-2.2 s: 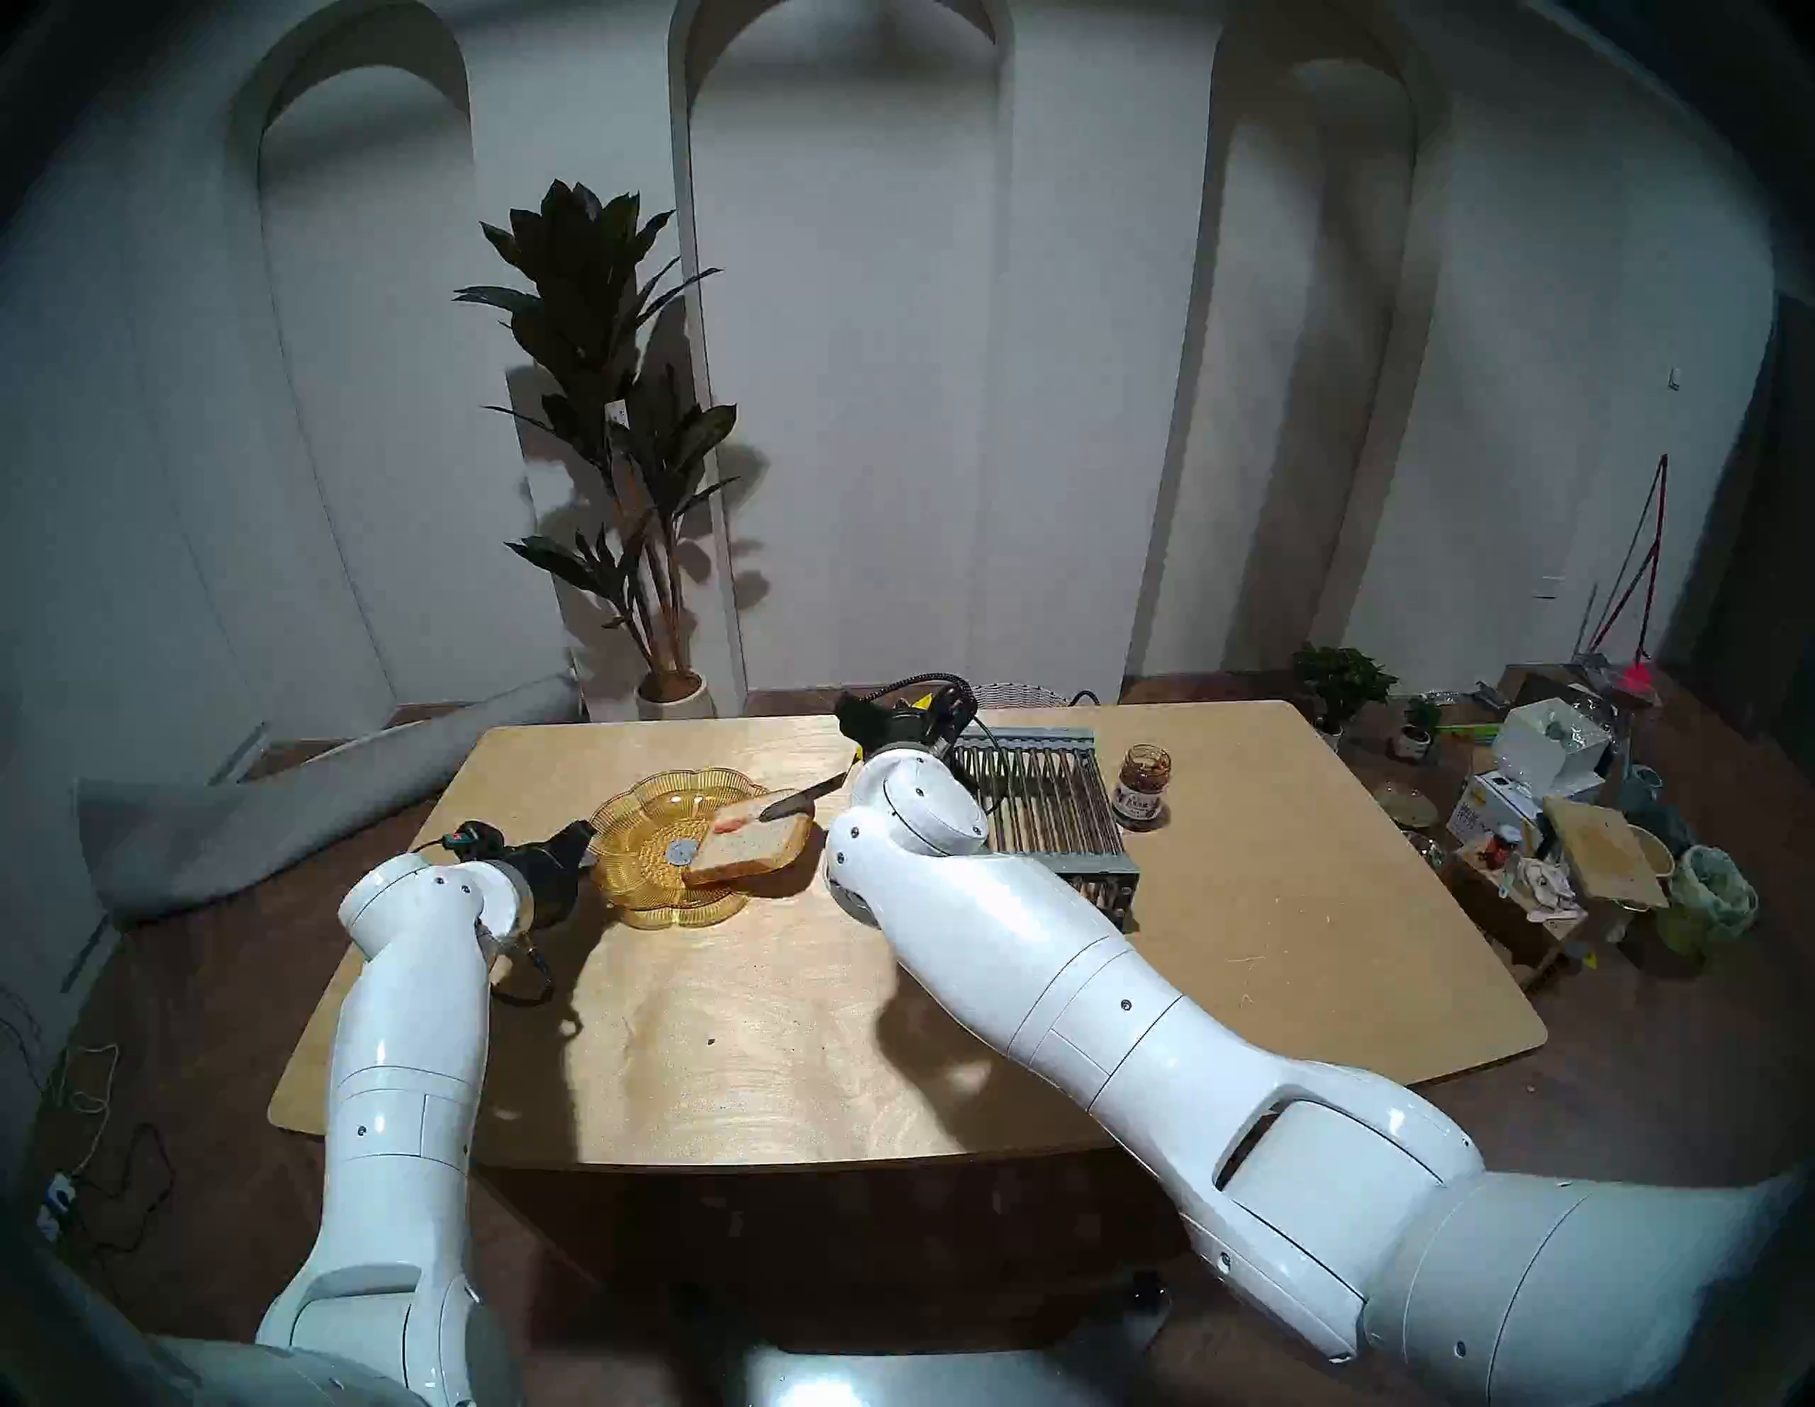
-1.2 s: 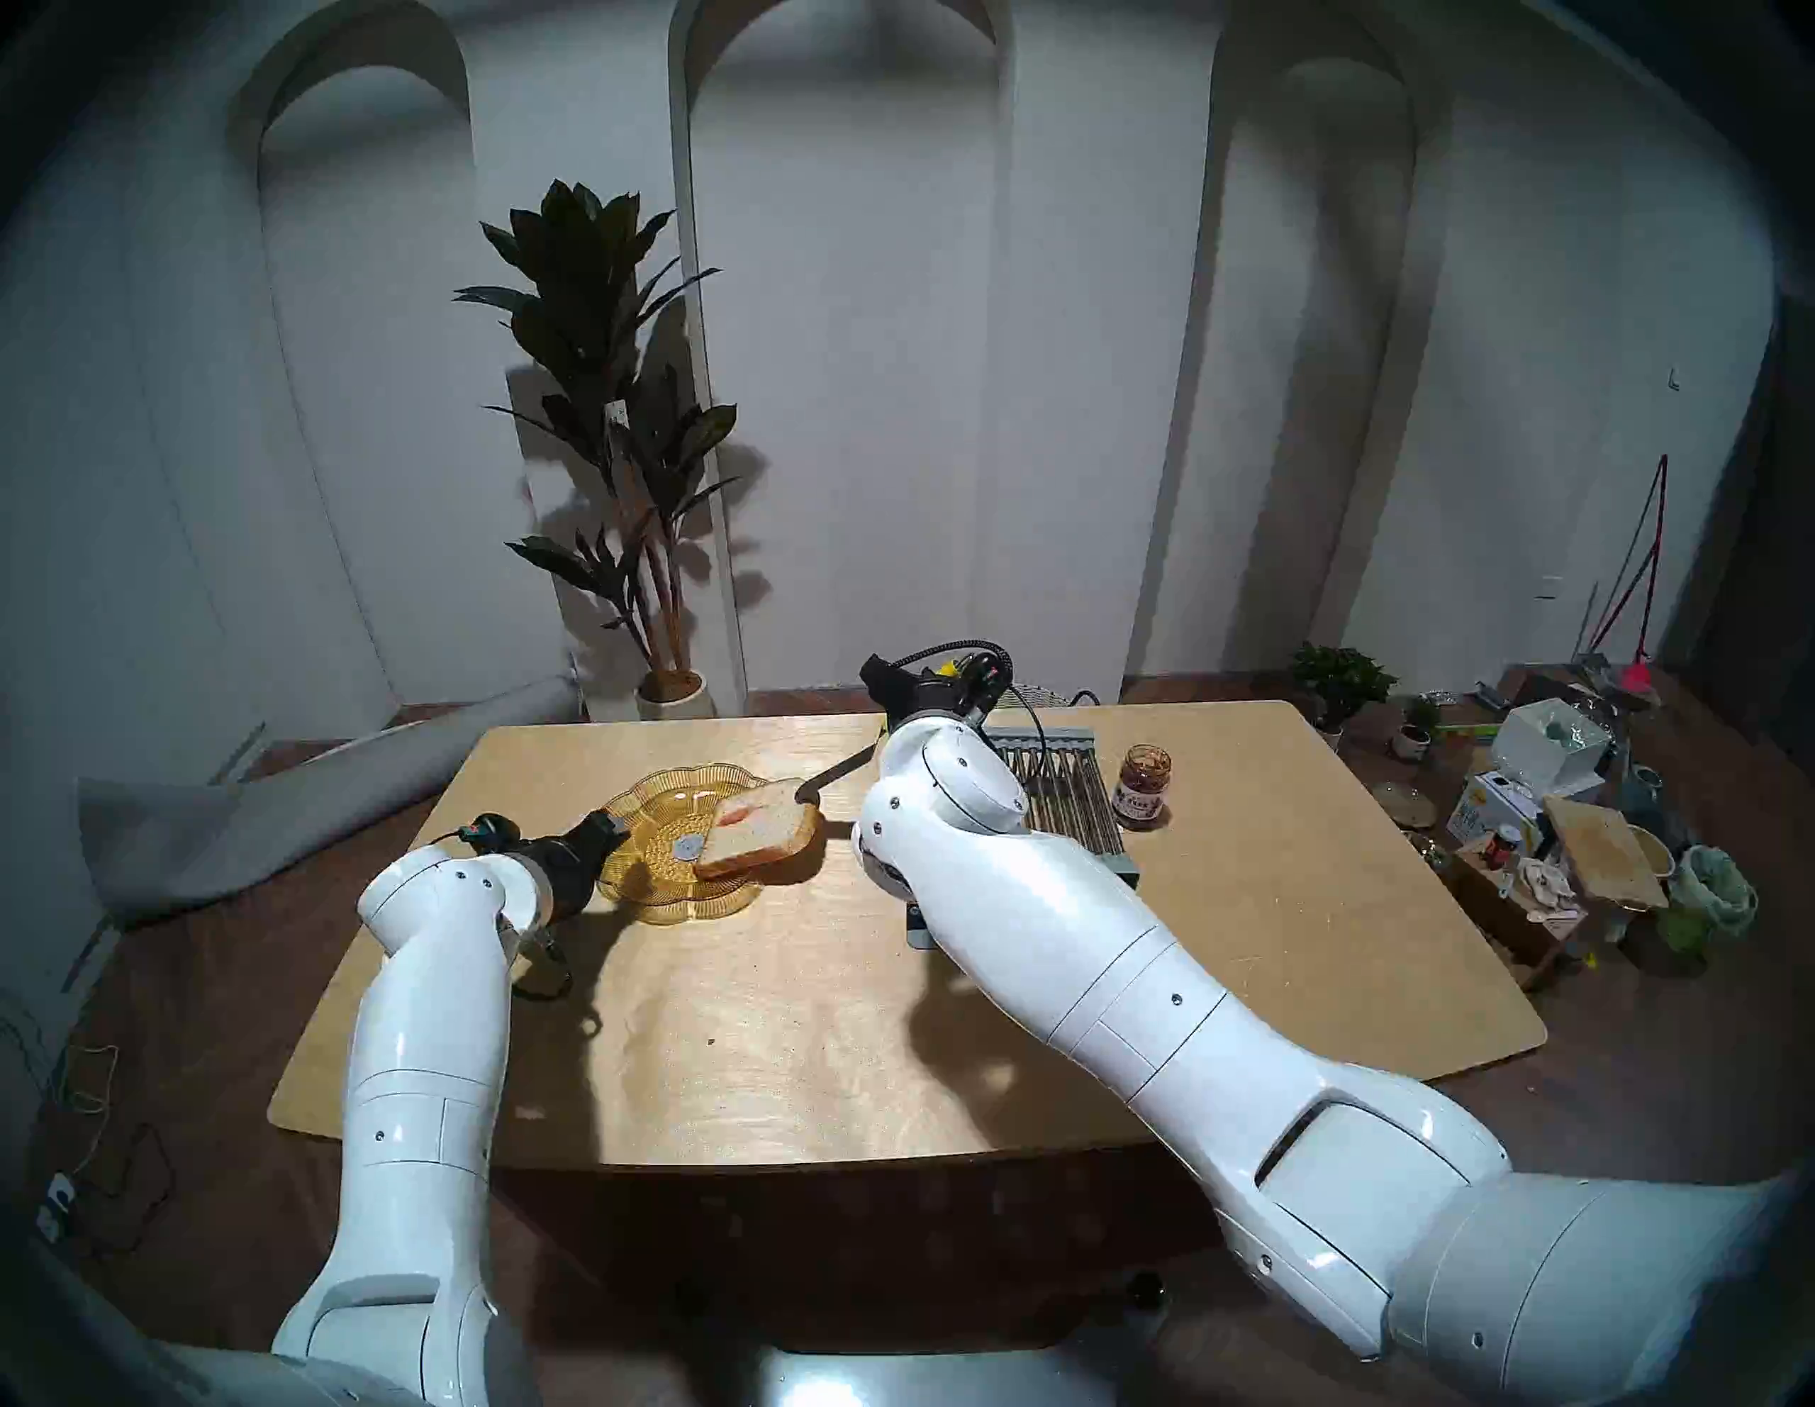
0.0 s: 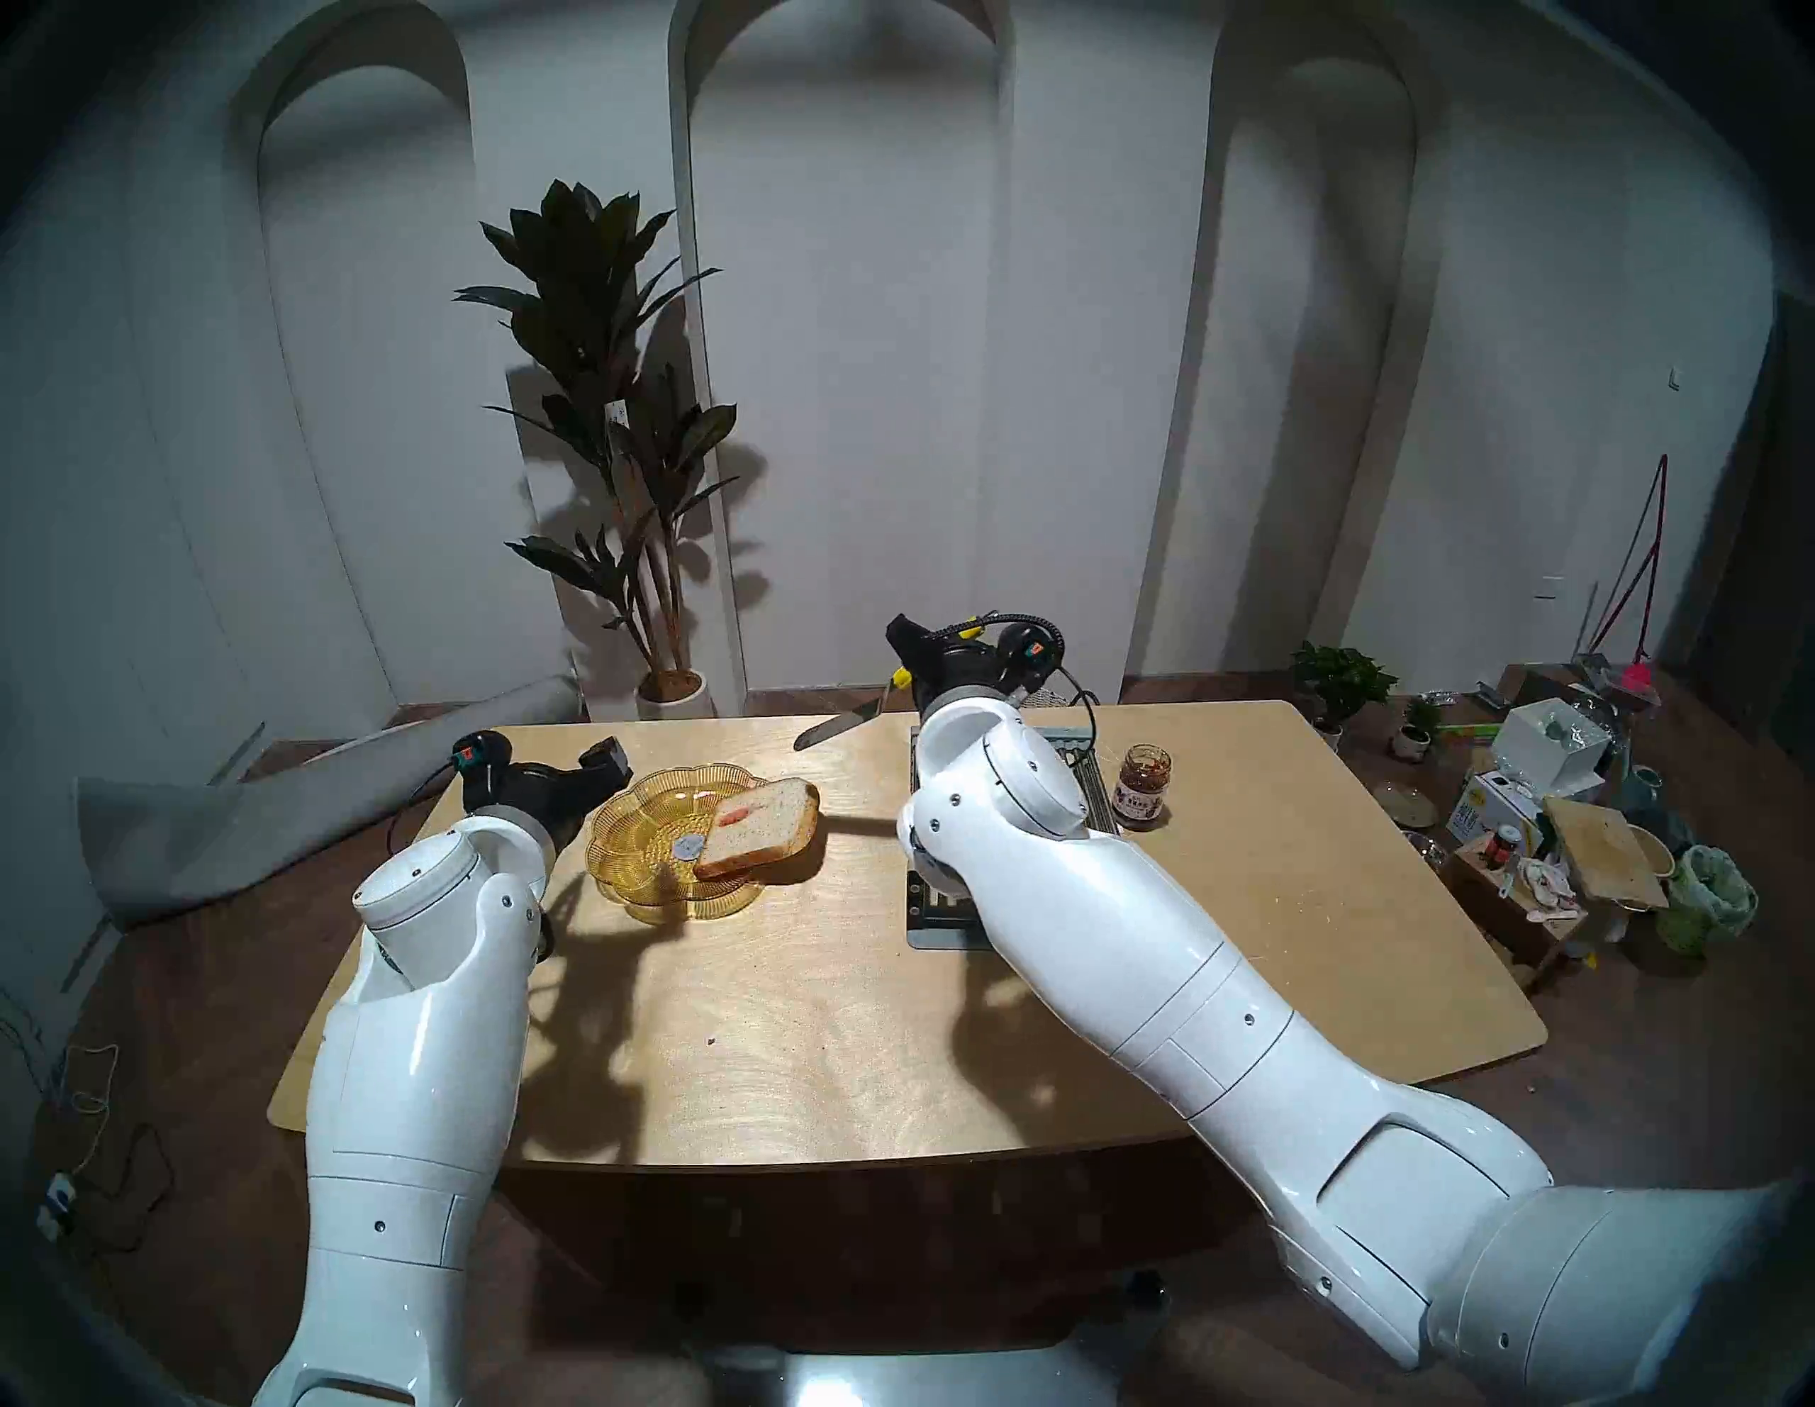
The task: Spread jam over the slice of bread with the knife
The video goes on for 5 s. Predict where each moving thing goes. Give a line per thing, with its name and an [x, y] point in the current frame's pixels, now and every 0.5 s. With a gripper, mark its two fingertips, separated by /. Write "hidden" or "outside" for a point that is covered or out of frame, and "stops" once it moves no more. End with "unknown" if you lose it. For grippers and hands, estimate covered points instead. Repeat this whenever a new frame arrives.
yellow-handled knife: [876, 703] [931, 606] [1026, 578] [1129, 611] [1159, 701] [1150, 742] [1120, 747] [1099, 751] [1079, 770] [1063, 784] [1058, 796]
robot's left gripper: [531, 774]/[602, 744] [487, 784]/[571, 765] [465, 796]/[553, 778] [483, 801]/[572, 782] [488, 808]/[577, 787] [482, 807]/[571, 785] stops
robot's right gripper: [933, 633]/[929, 630] [987, 545]/[982, 542] [1005, 506]/[998, 505] [1136, 562]/[1128, 561] [1190, 661]/[1182, 661] [1177, 683]/[1170, 682] [1148, 696]/[1142, 695] [1126, 700]/[1120, 699] [1095, 721]/[1089, 720] [1074, 730]/[1068, 729] [1065, 741]/[1059, 740]

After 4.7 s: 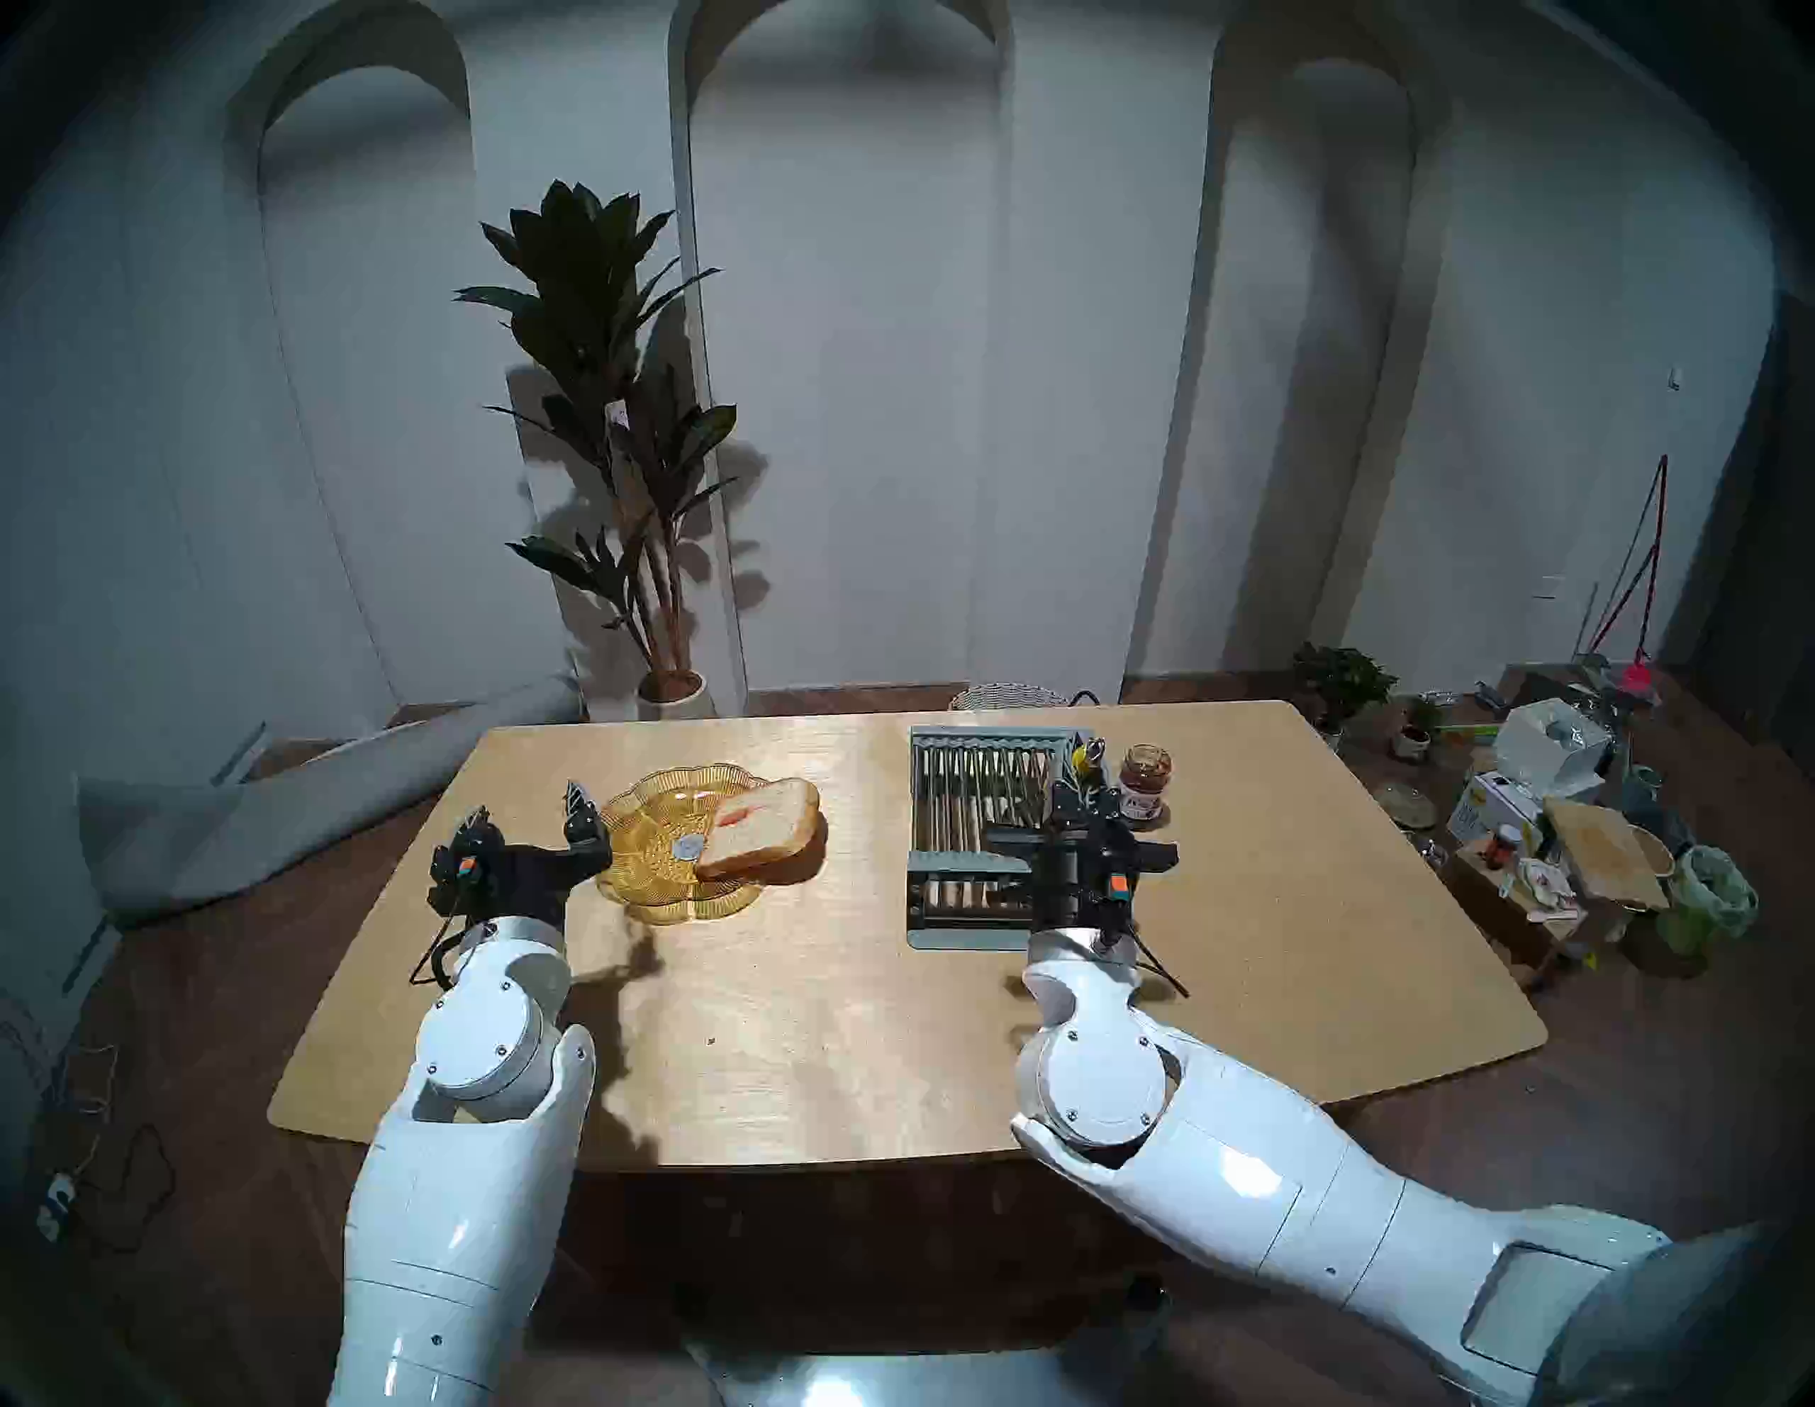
yellow-handled knife: [1058, 789] [1058, 800] [1062, 812] [1066, 821] [1070, 831] stops
robot's left gripper: [477, 811]/[561, 787] [476, 813]/[560, 788] [477, 813]/[560, 788] [480, 816]/[563, 790] [484, 818]/[567, 792] [490, 820]/[572, 794] [492, 818]/[574, 793] [478, 782]/[564, 761] [503, 758]/[591, 744] [521, 736]/[609, 730] [513, 744]/[601, 743]
robot's right gripper: [1068, 734]/[1062, 733] [1066, 747]/[1060, 746] [1074, 763]/[1068, 763] [1075, 773]/[1069, 773] [1085, 783]/[1079, 782] [1120, 774]/[1033, 772] [1137, 765]/[1050, 758] [1202, 688]/[1112, 676] [1249, 648]/[1160, 646] [1214, 659]/[1135, 670] [1215, 697]/[1146, 707]

